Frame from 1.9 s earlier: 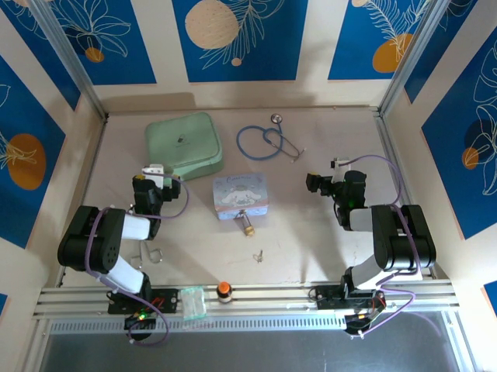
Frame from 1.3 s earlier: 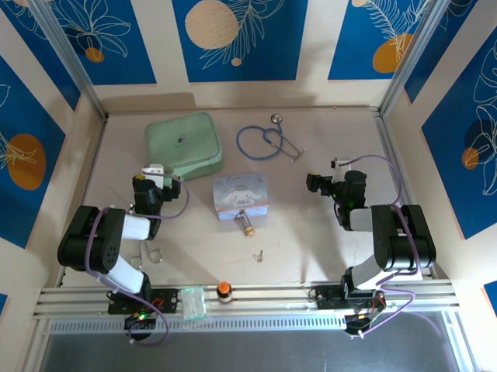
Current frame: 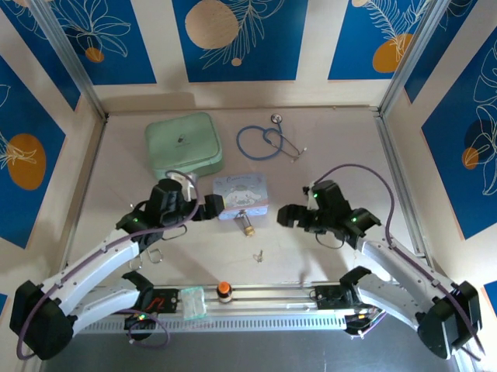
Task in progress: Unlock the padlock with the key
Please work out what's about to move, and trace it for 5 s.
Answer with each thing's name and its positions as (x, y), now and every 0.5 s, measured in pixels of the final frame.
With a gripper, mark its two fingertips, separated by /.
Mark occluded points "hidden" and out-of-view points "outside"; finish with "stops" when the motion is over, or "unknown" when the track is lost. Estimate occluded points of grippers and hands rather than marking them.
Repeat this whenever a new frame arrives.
small silver keys: (259, 257) (259, 257) hidden hidden hidden hidden (267, 246) (261, 238) (257, 232) (253, 224) (249, 216)
robot's left gripper: (200, 203)/(222, 201) (218, 220)/(240, 222) (214, 221)/(237, 222) (211, 224)/(234, 224) (213, 223)/(236, 222) (218, 224)/(240, 221) (237, 220)/(251, 221) (251, 224)/(259, 225) (263, 220)/(263, 220) (254, 210)/(254, 210) (248, 200)/(248, 200)
robot's right gripper: (281, 217)/(301, 220) (263, 251)/(279, 250) (254, 253)/(266, 252) (258, 259)/(267, 257) (262, 257)/(267, 257) (264, 255)/(265, 255) (269, 246)/(269, 246) (264, 240)/(264, 240) (259, 231)/(260, 231) (254, 223)/(262, 223) (250, 212)/(253, 212)

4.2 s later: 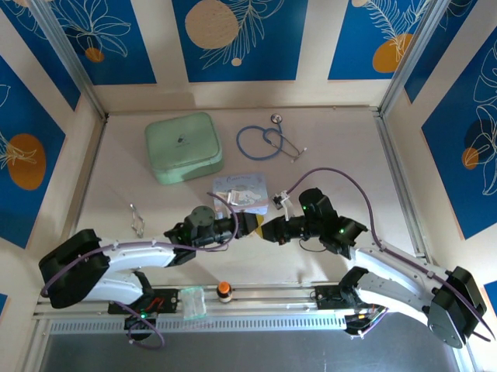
small silver keys: (256, 229) (251, 221) (247, 213) (245, 209) (244, 209) (249, 213) (266, 222) (272, 226) (274, 229) (269, 234) (262, 240)
robot's left gripper: (262, 218)/(262, 218) (249, 204)/(249, 204) (248, 200)/(248, 200) (246, 198)/(246, 198) (246, 198)/(246, 198) (232, 205)/(245, 199) (230, 218)/(250, 215) (238, 223)/(253, 221) (244, 226)/(253, 224) (249, 225)/(252, 225) (246, 226)/(248, 225)
robot's right gripper: (258, 230)/(260, 229) (253, 214)/(257, 214) (247, 212)/(250, 212) (244, 210)/(247, 211) (244, 210)/(245, 210) (253, 212)/(253, 212) (271, 224)/(271, 224) (275, 226)/(275, 226) (278, 231)/(278, 231) (273, 235)/(273, 235) (265, 240)/(265, 240)

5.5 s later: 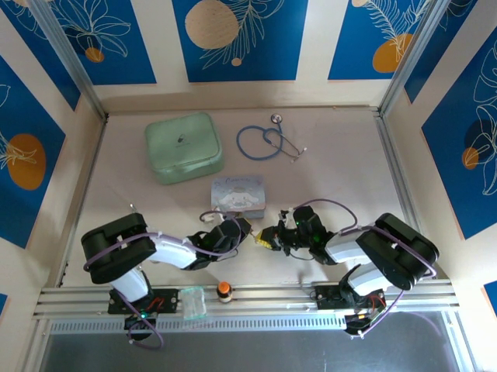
robot's left gripper: (246, 225)/(247, 223) (247, 224)/(248, 222) (247, 223)/(248, 222) (247, 223)/(248, 221) (247, 223)/(248, 221) (247, 224)/(248, 222) (248, 224)/(249, 222) (247, 229)/(250, 223) (236, 236)/(244, 225) (241, 226)/(249, 217) (252, 225)/(254, 222)
robot's right gripper: (258, 237)/(258, 237) (259, 234)/(259, 234) (261, 234)/(261, 234) (258, 233)/(259, 234) (260, 234)/(260, 234) (261, 231)/(261, 231) (265, 230)/(265, 230) (269, 229)/(269, 230) (270, 230)/(270, 230) (265, 227)/(265, 227) (263, 226)/(263, 226)

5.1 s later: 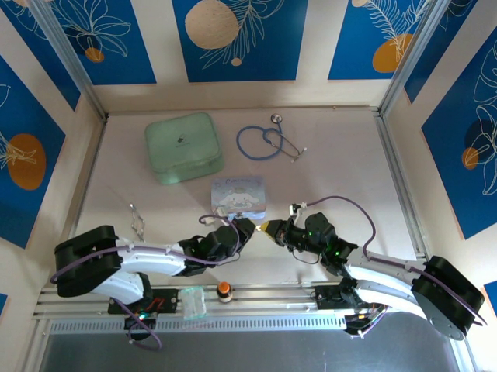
small silver keys: (258, 228) (259, 226) (262, 211) (261, 210) (261, 210) (262, 211) (264, 214) (266, 217) (269, 220) (273, 227) (271, 231)
robot's left gripper: (253, 224)/(254, 223) (256, 219)/(256, 219) (259, 199)/(259, 199) (259, 198)/(259, 198) (261, 197)/(261, 197) (260, 196)/(260, 197) (237, 193)/(254, 195) (233, 221)/(247, 218) (232, 231)/(247, 226) (240, 228)/(249, 225) (249, 227)/(252, 226)
robot's right gripper: (263, 226)/(263, 226) (266, 212)/(274, 223) (268, 210)/(271, 209) (260, 216)/(259, 210) (260, 210)/(259, 207) (260, 208)/(260, 207) (259, 211)/(259, 211) (268, 220)/(268, 220) (272, 223)/(272, 223) (274, 230)/(275, 230) (273, 233)/(273, 233)

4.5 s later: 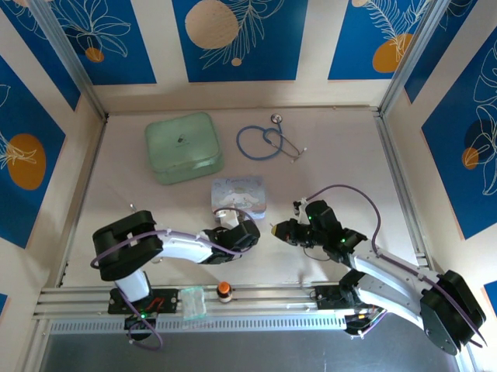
small silver keys: (273, 227) (271, 231) (268, 234) (263, 235) (260, 234) (260, 234) (260, 234) (261, 235) (259, 234) stops
robot's left gripper: (240, 228)/(249, 225) (249, 227)/(252, 226) (250, 230)/(252, 228) (251, 227)/(252, 226) (251, 226)/(253, 224) stops
robot's right gripper: (275, 230)/(275, 230) (273, 233)/(273, 233) (269, 238)/(270, 238) (265, 239)/(266, 239) (262, 236)/(262, 236) (260, 236)/(260, 236) (261, 236)/(261, 236) (263, 238)/(263, 238) (260, 237)/(260, 237) stops

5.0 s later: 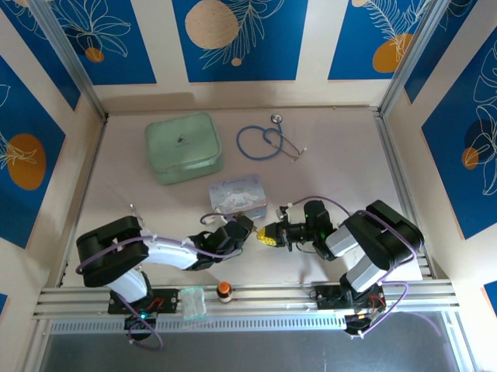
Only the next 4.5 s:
light blue tin box: (238, 198) (237, 198) (237, 198) (238, 198) (239, 198) (241, 198) (243, 199) (245, 200) (246, 201) (249, 202)
robot's right gripper: (258, 234)/(259, 234) (255, 237)/(255, 237) (254, 235)/(254, 235) (254, 234)/(254, 234) (252, 229)/(253, 232) (253, 230)/(255, 236) (262, 227)/(266, 233) (269, 241)/(269, 241) (261, 241)/(261, 241) (261, 240)/(269, 241)

